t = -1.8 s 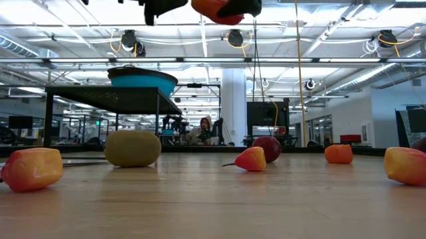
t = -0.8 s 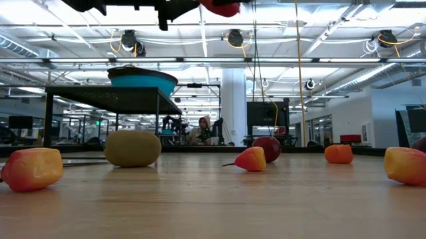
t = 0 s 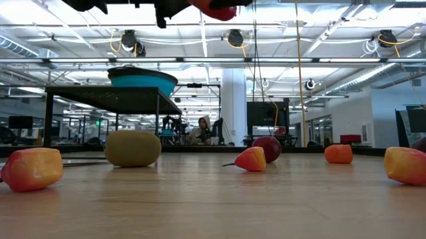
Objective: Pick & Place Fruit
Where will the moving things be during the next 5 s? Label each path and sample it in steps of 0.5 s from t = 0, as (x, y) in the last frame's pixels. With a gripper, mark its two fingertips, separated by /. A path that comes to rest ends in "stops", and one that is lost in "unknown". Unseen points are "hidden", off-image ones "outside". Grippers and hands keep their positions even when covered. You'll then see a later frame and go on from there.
red-orange mango: (212, 3) (214, 1) (215, 1) (213, 5) (200, 17) (185, 27) (176, 34) (167, 46) (160, 56) (153, 62) (151, 69)
robot's left gripper: outside (200, 1)/outside (204, 0)/outside outside (194, 13)/(197, 2) (174, 24)/(179, 15) (168, 30)/(173, 20) (162, 42)/(167, 33) (147, 52)/(155, 45) (148, 59)/(157, 53) (150, 69)/(159, 63)
robot's right gripper: (213, 3)/outside (214, 1)/outside (214, 1)/outside (215, 4)/outside (226, 20)/(231, 11) (240, 31)/(243, 27) (250, 21)/(250, 21) (282, 5)/(282, 5) (292, 5)/(292, 5) stops

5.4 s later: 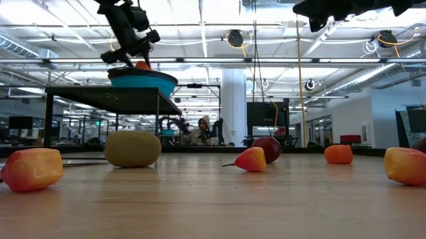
robot's left gripper: (139, 75)/(149, 70) (141, 74)/(151, 68) (141, 73)/(151, 67) (143, 74)/(153, 69) (146, 81)/(156, 76) (145, 82)/(157, 76) (146, 82)/(158, 76) (150, 81)/(163, 74) stops
robot's right gripper: (295, 10)/(295, 10) (305, 23)/(305, 23) (319, 21)/(319, 21) stops

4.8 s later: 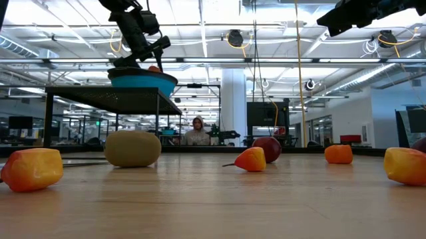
robot's left gripper: (150, 81)/(163, 74) (146, 83)/(165, 74) (144, 67)/(165, 52) (153, 35)/(169, 13) (161, 14)/outside (163, 12)/outside (168, 35)/(193, 3) (130, 61)/(169, 40) (129, 86)/(159, 74) (113, 108)/(131, 112) (107, 137)/(123, 146)
robot's right gripper: (319, 22)/(319, 22) (319, 22)/(319, 22) (319, 22)/(319, 22) (319, 22)/(319, 22) (324, 23)/(324, 23) (336, 19)/(336, 19) (335, 39)/(335, 39) (339, 41)/(339, 41) stops

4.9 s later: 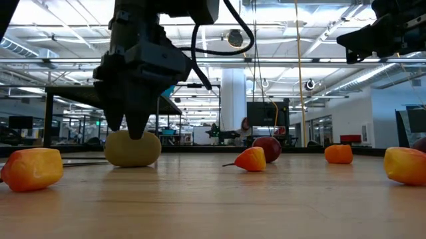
brown kiwi: (132, 149) (132, 149) (137, 149) (136, 148) (152, 40) hidden hidden hidden hidden (176, 35) (172, 50)
robot's left gripper: (108, 132)/(125, 140) (116, 143)/(132, 151) (125, 144)/(136, 149) (122, 144)/(132, 147) (149, 49)/(159, 30) outside outside outside outside (169, 41)/(182, 29) (168, 48)/(178, 41)

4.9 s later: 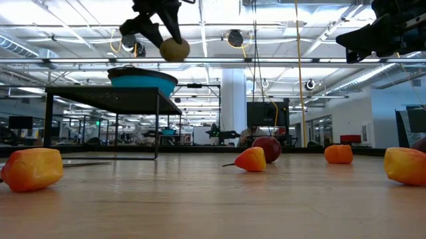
brown kiwi: (174, 50) (164, 50) (157, 65) hidden hidden hidden hidden hidden hidden hidden hidden
robot's left gripper: (169, 52)/(180, 44) (162, 47)/(170, 45) (153, 64)/(159, 64) (147, 78)/(151, 79) (146, 79)/(150, 80) (147, 79)/(149, 81) (145, 76)/(148, 80) (157, 49)/(162, 53) (177, 25)/(181, 21) outside outside
robot's right gripper: (338, 40)/(338, 40) (338, 41)/(338, 41) (335, 43)/(335, 43) (331, 46)/(331, 46) (332, 47)/(332, 47) (332, 47)/(332, 47) (332, 47)/(332, 47) (332, 47)/(332, 47) (331, 49)/(331, 49) (335, 50)/(335, 50) (346, 25)/(346, 25)

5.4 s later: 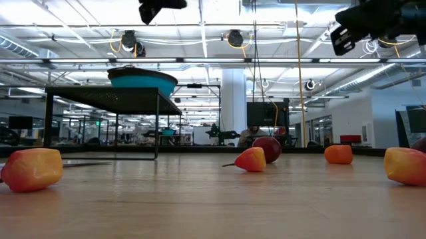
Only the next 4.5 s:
robot's left gripper: (185, 6)/(185, 6) (146, 8)/(146, 8) (120, 18)/(120, 17) (102, 21)/(101, 21) (95, 30)/(94, 29) (96, 42)/(96, 42) (97, 43)/(96, 42) (97, 43)/(96, 42) (97, 43)/(96, 42) (98, 51)/(97, 50)
robot's right gripper: (336, 17)/(336, 17) (325, 14)/(325, 14) (339, 38)/(339, 38) (378, 46)/(378, 46) (411, 59)/(411, 59) outside/(425, 67) outside outside outside/(421, 123) outside/(423, 135)

